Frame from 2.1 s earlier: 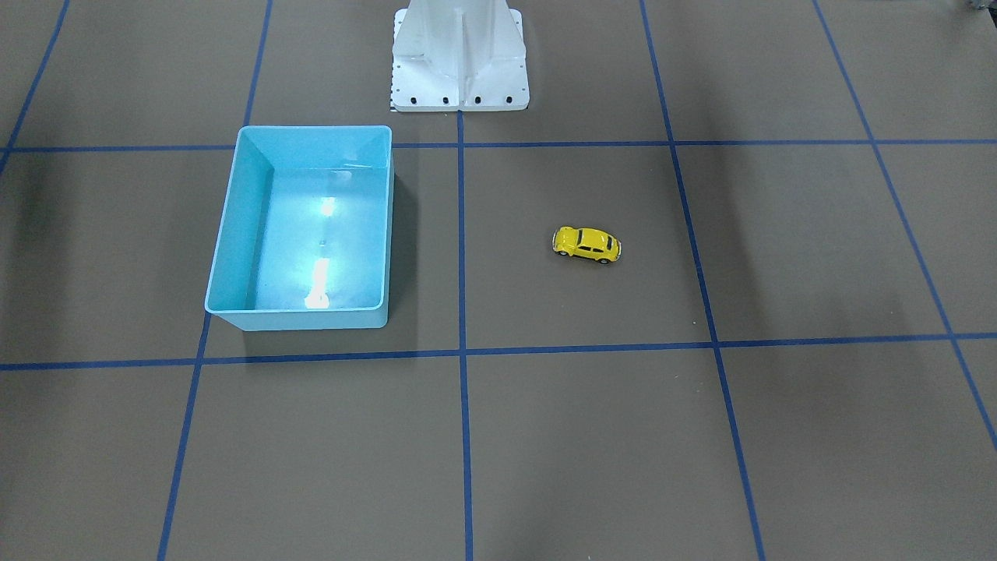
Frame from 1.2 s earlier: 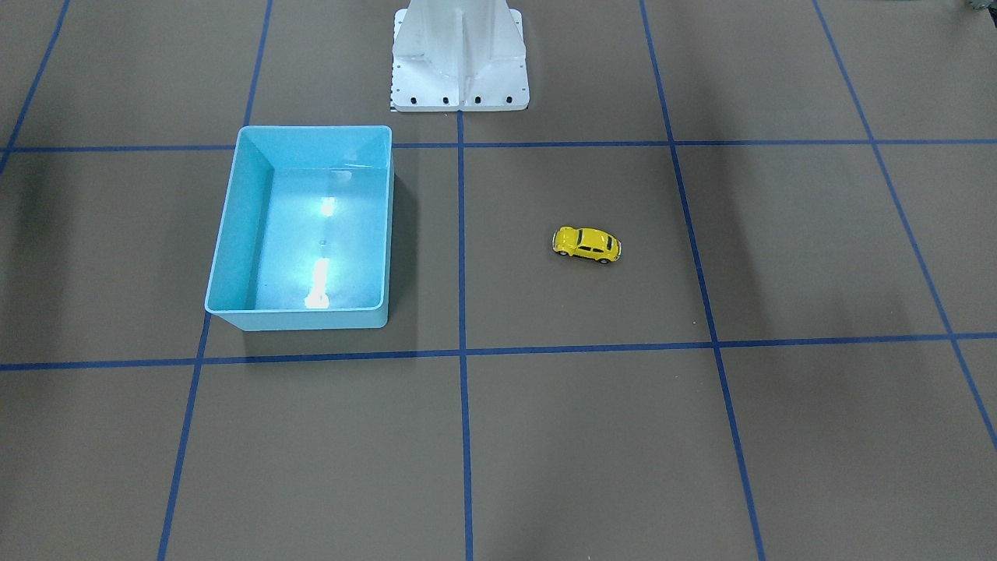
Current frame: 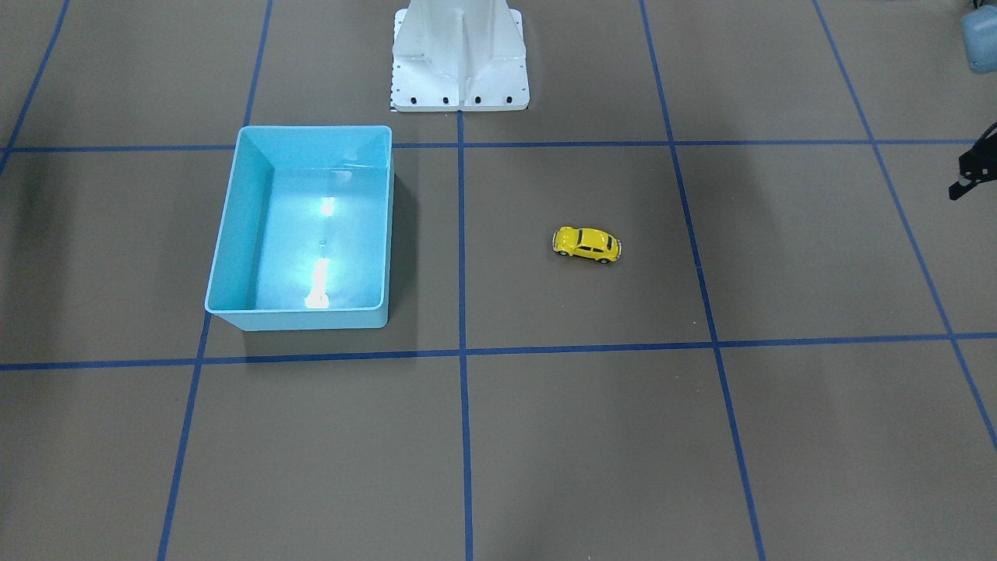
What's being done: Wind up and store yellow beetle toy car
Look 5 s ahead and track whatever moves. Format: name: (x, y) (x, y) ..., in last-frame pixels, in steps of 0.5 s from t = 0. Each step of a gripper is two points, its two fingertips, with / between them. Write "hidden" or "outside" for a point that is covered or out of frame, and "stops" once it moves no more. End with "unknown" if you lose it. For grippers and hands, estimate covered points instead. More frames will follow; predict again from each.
robot's left gripper: outside/(955, 194) (889, 259)/(830, 226) (744, 275)/(697, 236) (634, 247)/(608, 208) (600, 242)/(595, 200) (586, 257)/(581, 215) (572, 260)/(571, 218) (571, 261)/(575, 219) (565, 263)/(570, 223) (564, 262)/(568, 229) (561, 258)/(563, 235)

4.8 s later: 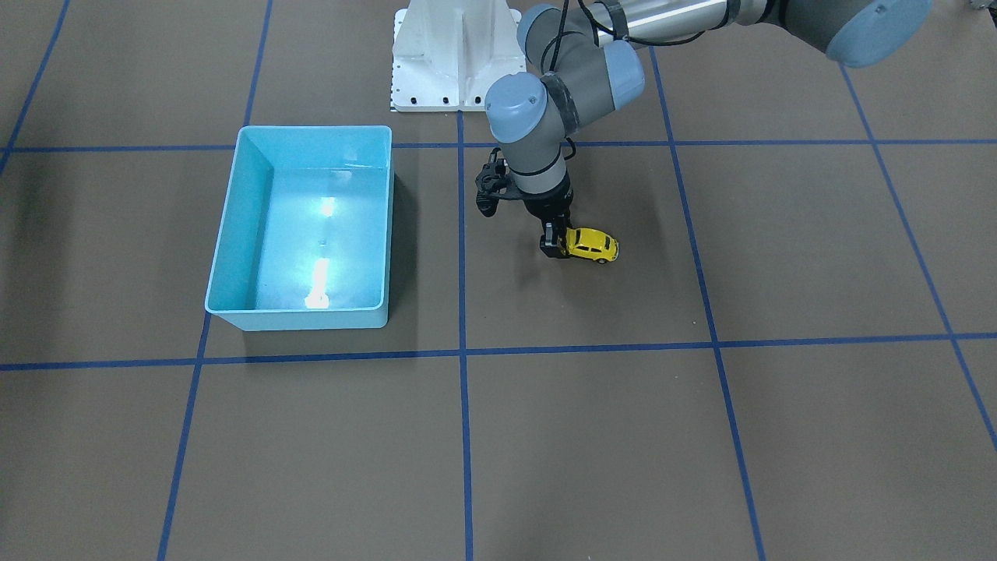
yellow beetle toy car: (584, 245) (607, 254) (634, 264) (664, 275) (690, 286) (690, 292) stops
robot's left gripper: (562, 258)/(565, 235) (572, 265)/(572, 242) (642, 289)/(634, 263) (663, 300)/(659, 273) (671, 300)/(666, 272) (673, 312)/(667, 284) (676, 315)/(670, 288) (671, 314)/(666, 287) stops

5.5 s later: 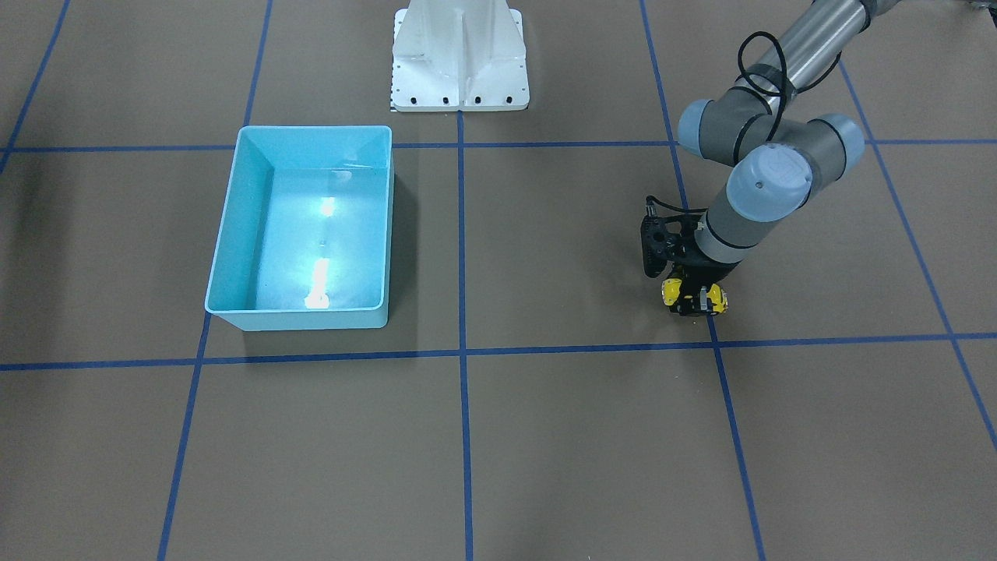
yellow beetle toy car: (695, 296) (705, 295) (714, 294) (724, 293) (734, 292) (740, 290) (746, 288) (750, 286) (751, 285) (710, 282) (607, 275)
robot's left gripper: (673, 311)/(670, 284) (683, 308)/(680, 283) (694, 308)/(690, 283) (704, 307)/(700, 282) (712, 306)/(708, 281) (719, 304)/(714, 280) (724, 301)/(719, 277) (727, 300)/(722, 275) (728, 300)/(723, 276) (734, 307)/(725, 265) (738, 310)/(729, 265)

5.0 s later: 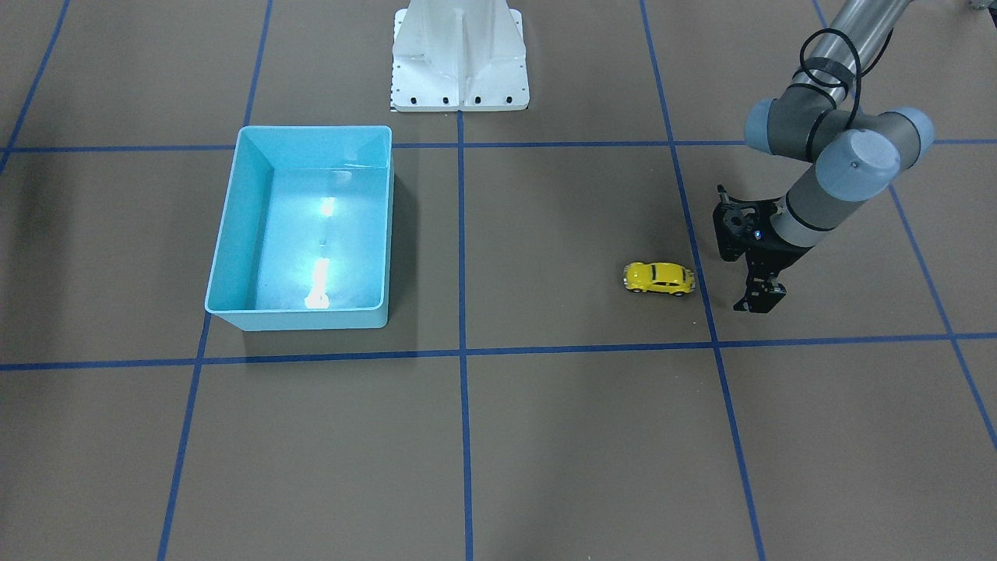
yellow beetle toy car: (659, 279) (466, 261) (435, 256) stops
robot's left gripper: (737, 309)/(728, 264) (771, 319)/(754, 272) (859, 313)/(814, 272) (956, 299)/(897, 271) outside/(947, 247) outside outside stops

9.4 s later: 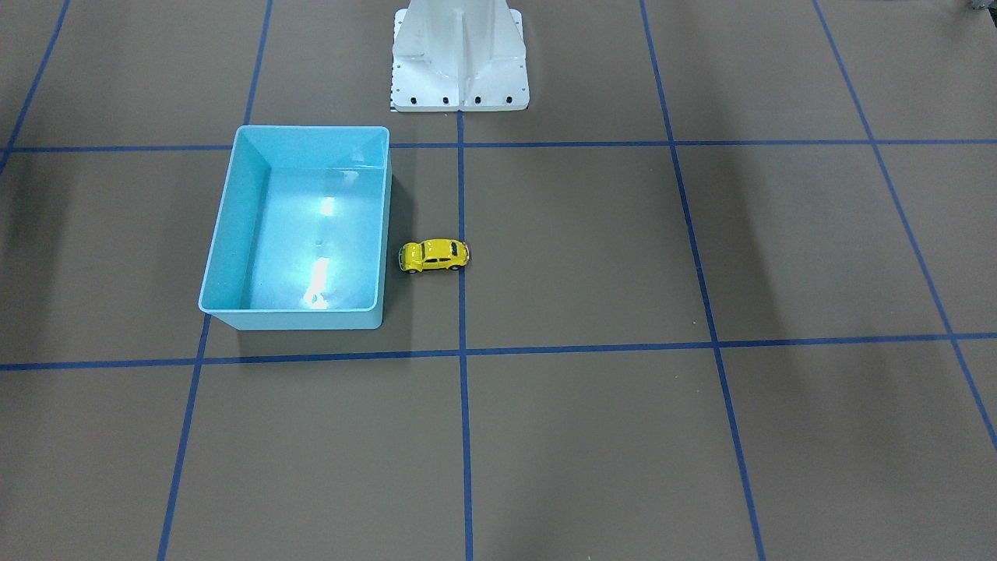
yellow beetle toy car: (435, 256) (435, 256) (435, 256) (435, 256) (435, 256) (435, 256) (435, 256) (435, 256) (435, 256) (445, 250) (468, 239)
robot's right gripper: outside outside (79, 282)/outside (337, 215)/(268, 258) (432, 184)/(401, 234) (445, 217)/(432, 267) (447, 214)/(438, 262) (443, 216)/(437, 263) (443, 229)/(437, 275) (441, 233)/(435, 277) (461, 235)/(459, 258)

